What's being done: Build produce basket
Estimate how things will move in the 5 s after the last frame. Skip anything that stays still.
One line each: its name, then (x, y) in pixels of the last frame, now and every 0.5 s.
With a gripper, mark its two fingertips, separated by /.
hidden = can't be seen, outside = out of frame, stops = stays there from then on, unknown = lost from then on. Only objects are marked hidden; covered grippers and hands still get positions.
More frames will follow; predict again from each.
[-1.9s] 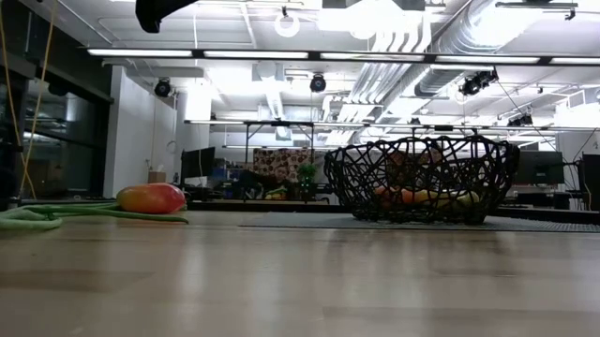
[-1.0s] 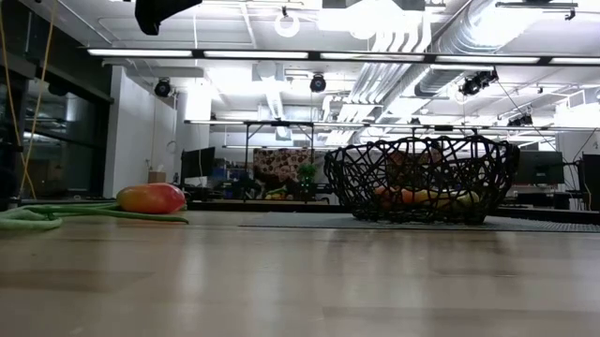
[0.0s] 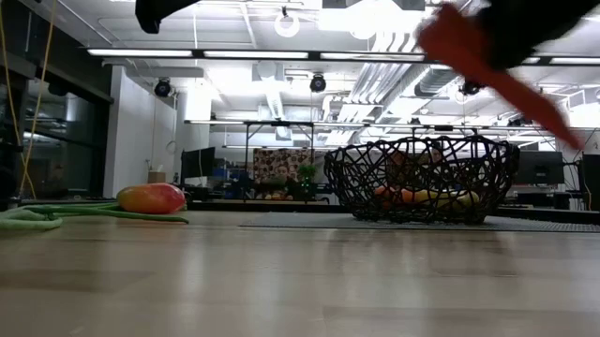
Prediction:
red chili pepper: (489, 71) (390, 40) (321, 25) (335, 57) (350, 90) (363, 141) (376, 188) (370, 199) stops
robot's right gripper: (474, 67)/(465, 75) (320, 39)/(321, 43) (310, 2)/(310, 7) (310, 1)/(310, 7) (350, 98)/(354, 101) (364, 173)/(368, 175) (365, 188)/(372, 191) (357, 185)/(376, 193) (365, 130)/(385, 141) (363, 7)/(372, 31) outside/(350, 22)

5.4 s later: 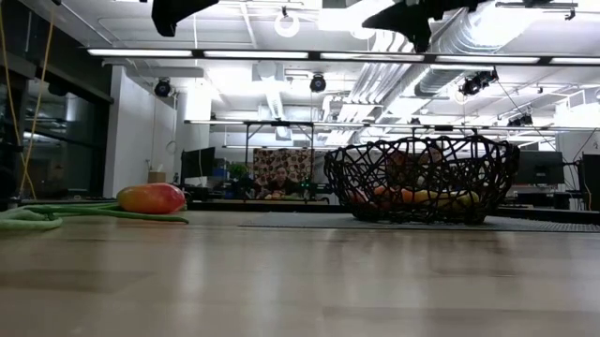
red-yellow mango: (151, 199) (151, 199) (151, 199) (151, 199) (151, 199) (152, 199) (153, 199) (156, 194) (160, 188) (183, 130) (219, 37)
robot's left gripper: outside outside outside (185, 83)/(207, 69) (146, 159)/(169, 161) (149, 184)/(174, 187) (146, 203)/(170, 206) (147, 203)/(171, 206) (153, 201)/(171, 203) (187, 153)/(204, 147) (237, 27)/(245, 2)
robot's right gripper: outside/(361, 21) outside/(366, 4) outside/(366, 6) outside/(367, 15) (369, 2)/(368, 23) (369, 5)/(368, 25) (369, 7)/(369, 27) (369, 7)/(369, 28) (368, 10)/(370, 30) (374, 13)/(374, 16) (383, 5)/(383, 5)

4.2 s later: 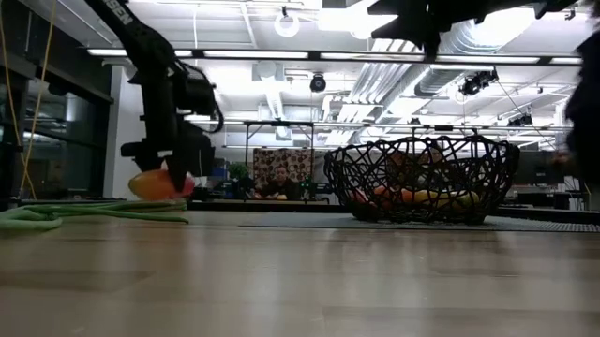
red-yellow mango: (161, 185) (197, 93) (233, 0) (226, 15) (228, 19) (228, 19) (253, 16) (279, 13) (290, 11) (294, 5) (310, 4)
robot's left gripper: (159, 189)/(178, 189) (215, 109)/(228, 96) outside (241, 19)/outside (245, 22)/outside (245, 21)/outside (277, 20)/outside (305, 17)/outside (304, 14)/outside (306, 7)/outside (324, 1)/outside
robot's right gripper: (367, 13)/(370, 33) (383, 7)/(383, 9) (380, 1)/(380, 1) (375, 6)/(375, 6) (374, 7)/(374, 7) (373, 9)/(373, 10) (353, 15)/(353, 42) (308, 2)/(313, 42) outside/(307, 30) outside/(306, 26) outside/(306, 24)

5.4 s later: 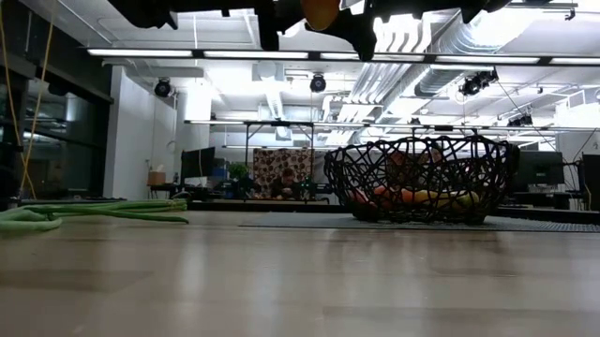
red-yellow mango: (320, 3) (320, 3) (321, 4) (335, 4) (360, 11) (387, 18) (408, 45) (404, 141) (400, 175) (399, 188) (400, 192)
robot's left gripper: outside (331, 0)/outside (332, 10)/outside (311, 6)/outside outside (201, 9)/outside (202, 14)/outside stops
robot's right gripper: outside/(305, 23) outside/(305, 16) outside/(306, 17) outside/(315, 17) (377, 13)/(377, 35) (399, 4)/(396, 32) (392, 52)/(401, 72) (394, 154)/(413, 165) (388, 192)/(411, 201) (387, 208)/(412, 216) (387, 208)/(412, 216)

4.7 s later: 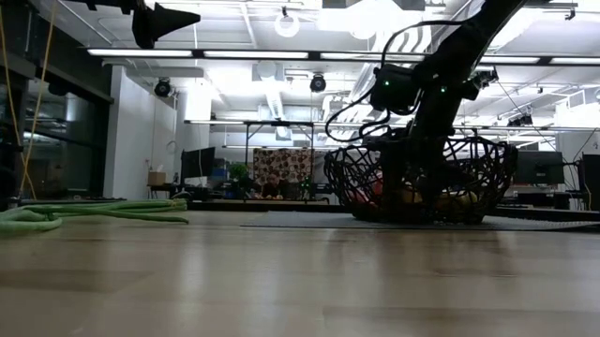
robot's left gripper: (201, 18)/outside (201, 18)/outside (201, 17)/outside (201, 18)/outside (199, 21)/outside (200, 38)/(209, 1) (160, 139)/(189, 142) (148, 188)/(178, 195) (151, 195)/(176, 202) (152, 205)/(168, 211) (168, 211)/(172, 213)
robot's right gripper: (387, 208)/(412, 216) (387, 208)/(412, 216) (385, 192)/(424, 204) (389, 114)/(419, 135) outside/(408, 34) outside/(406, 32) outside/(406, 33) outside/(406, 34) (397, 4)/(408, 39) (397, 4)/(408, 40) (399, 11)/(410, 46)

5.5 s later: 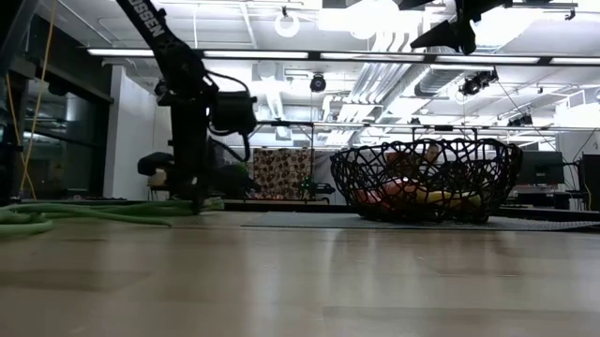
bundle of long green beans: (92, 213) (100, 213) (108, 214) (116, 214) (116, 214) (117, 214) (120, 213) (145, 201) (205, 173) (236, 129) (267, 84)
robot's left gripper: (192, 214)/(197, 215) (226, 201)/(233, 202) (223, 199)/(239, 203) (223, 202)/(243, 203) (220, 217)/(239, 219) (226, 219)/(233, 220) (228, 219)/(230, 220) (239, 166)/(241, 166) (252, 56)/(253, 54) outside outside
robot's right gripper: (399, 11)/(410, 46) (399, 11)/(410, 46) (399, 11)/(410, 46) (399, 12)/(411, 47) (399, 13)/(411, 47) (399, 13)/(411, 47) (399, 13)/(411, 47) (399, 13)/(411, 47) outside/(399, 38) outside/(359, 42) outside/(325, 41)

